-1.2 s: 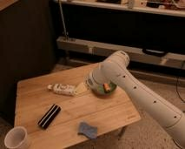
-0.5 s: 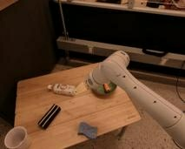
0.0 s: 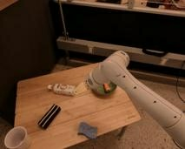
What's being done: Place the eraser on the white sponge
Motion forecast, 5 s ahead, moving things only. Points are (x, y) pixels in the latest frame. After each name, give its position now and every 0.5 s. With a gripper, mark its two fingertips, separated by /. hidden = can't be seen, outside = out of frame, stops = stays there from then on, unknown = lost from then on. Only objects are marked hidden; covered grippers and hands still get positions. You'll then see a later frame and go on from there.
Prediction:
robot's right gripper: (91, 83)/(75, 94) (91, 83)/(75, 94) (89, 83)/(72, 92) (77, 85)/(58, 88) (77, 85)/(57, 88) (74, 93)/(51, 92) (70, 101)/(48, 97) (64, 105)/(41, 103) (62, 108)/(40, 108) (59, 109)/(37, 108) (59, 111)/(38, 109)

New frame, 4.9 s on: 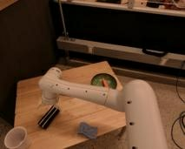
black striped eraser: (49, 117) (49, 117) (47, 117) (53, 115) (67, 116) (77, 116) (83, 122) (85, 128) (87, 130) stops
robot's right gripper: (59, 110)/(37, 109) (60, 113)/(39, 112) (54, 114)/(45, 114) (56, 110)/(54, 110) (68, 111)/(67, 111) (77, 111)/(75, 111) (82, 119)/(81, 119) (84, 123)/(82, 124) (93, 124)/(77, 125) (96, 123)/(75, 124) (96, 123)/(75, 124)

